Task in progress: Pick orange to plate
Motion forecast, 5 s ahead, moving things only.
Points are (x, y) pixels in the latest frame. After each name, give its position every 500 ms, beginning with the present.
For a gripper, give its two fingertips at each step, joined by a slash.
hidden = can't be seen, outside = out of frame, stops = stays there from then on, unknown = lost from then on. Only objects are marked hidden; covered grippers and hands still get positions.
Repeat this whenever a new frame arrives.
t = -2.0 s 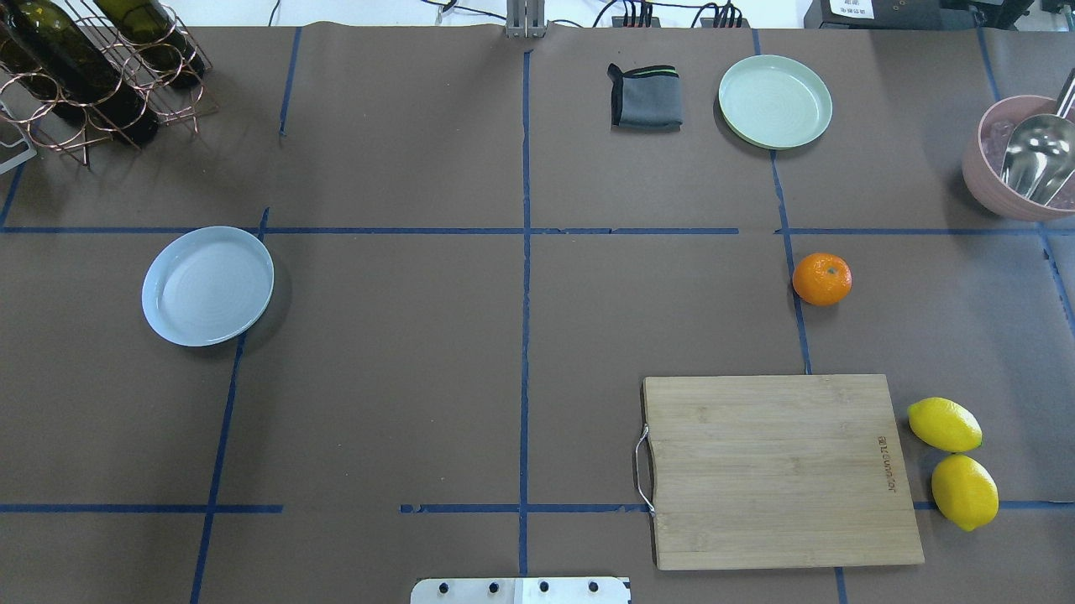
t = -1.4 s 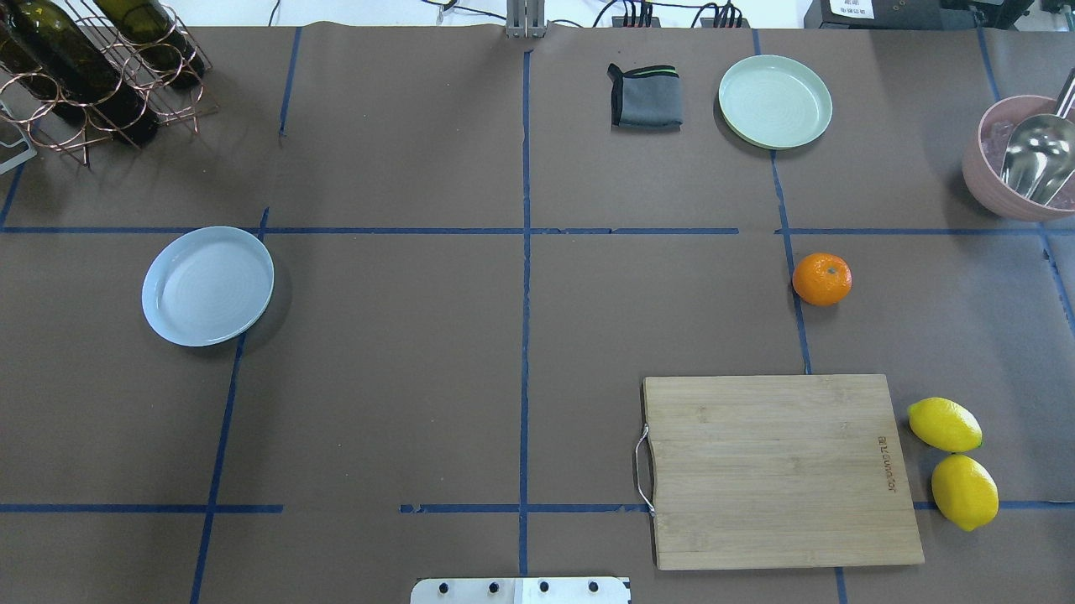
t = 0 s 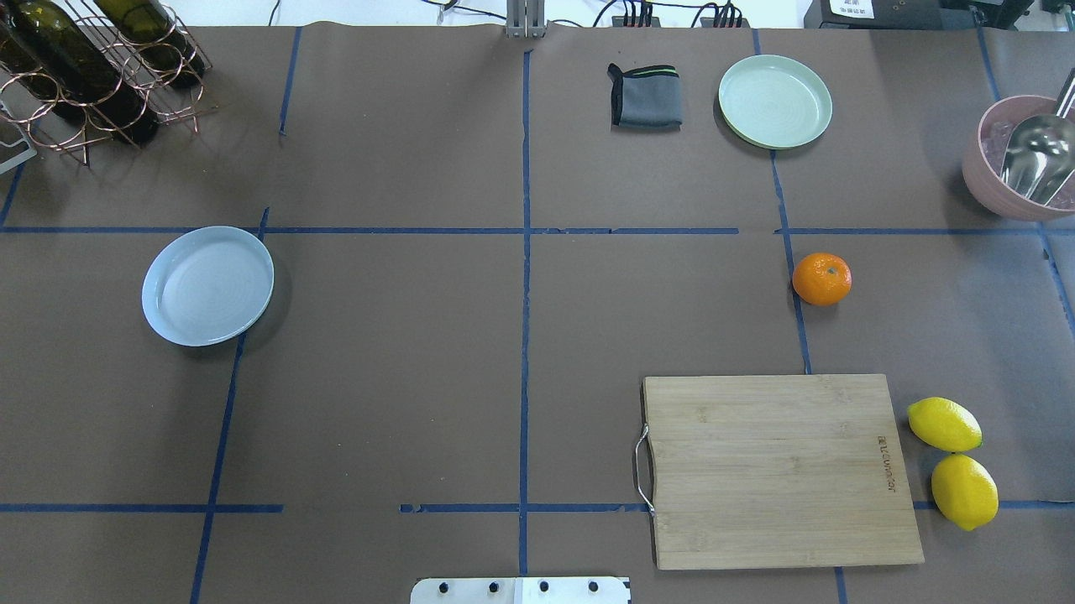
light blue plate: (208, 287) (208, 287) (208, 287) (208, 287) (208, 287) (234, 280) (285, 267) (439, 282) (523, 311) (530, 318) (531, 319)
robot's left gripper: outside (78, 250)/(126, 255) (111, 277)/(140, 277) (127, 280)/(155, 280) (141, 285)/(158, 285) (165, 281)/(167, 281) (243, 250)/(244, 250) (387, 260)/(388, 260) (463, 301)/(464, 301) (457, 307)/(476, 308) (391, 267)/(445, 276)

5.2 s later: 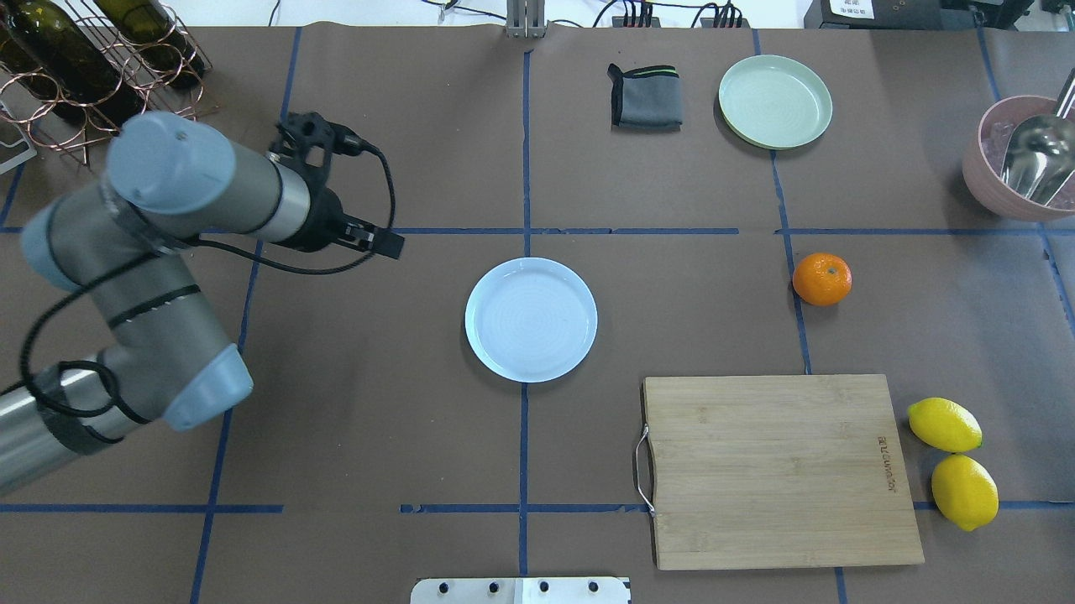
orange: (821, 279) (821, 279) (821, 279) (821, 279) (821, 279) (821, 279) (821, 279) (821, 279) (814, 277) (755, 265) (651, 259)
robot's left gripper: (330, 226)/(386, 245) (76, 100)/(136, 136) outside outside stops
robot's right gripper: outside outside outside (1003, 236)/(1059, 216) (876, 254)/(937, 238) (806, 265)/(863, 251) (793, 267)/(848, 254) (786, 277)/(841, 263) (779, 288)/(834, 273) (735, 271)/(781, 261) (595, 258)/(645, 255)

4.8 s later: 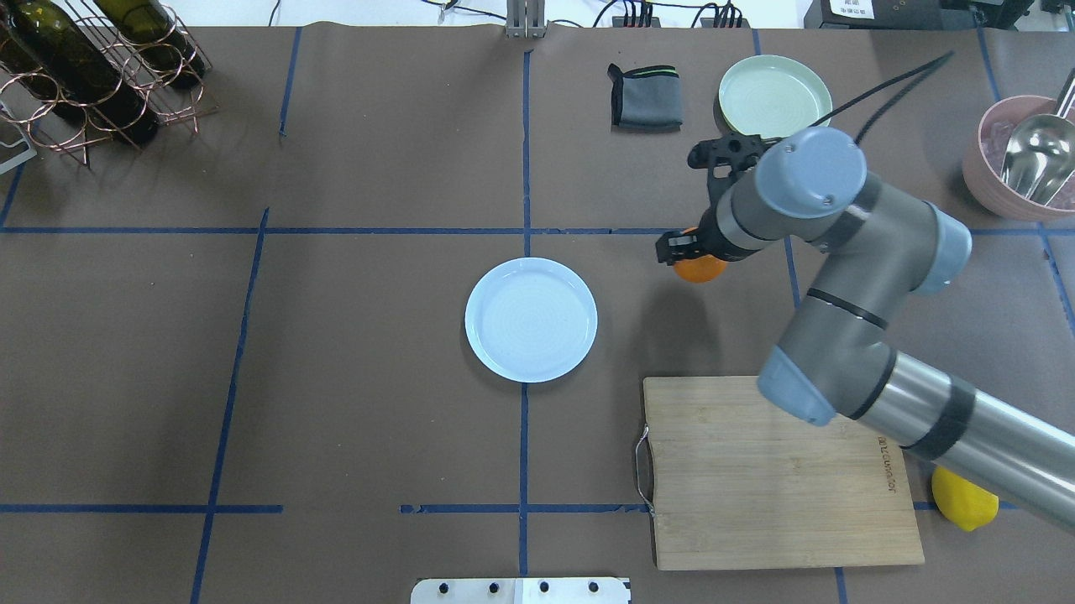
orange: (699, 255) (593, 264) (524, 291) (527, 304) stops
robot's right gripper: (660, 260)/(708, 254) (528, 267)/(579, 268) (496, 299)/(544, 300) (499, 305)/(549, 306) (501, 271)/(566, 273) (659, 194)/(726, 186) (908, 183)/(967, 156) outside outside stops

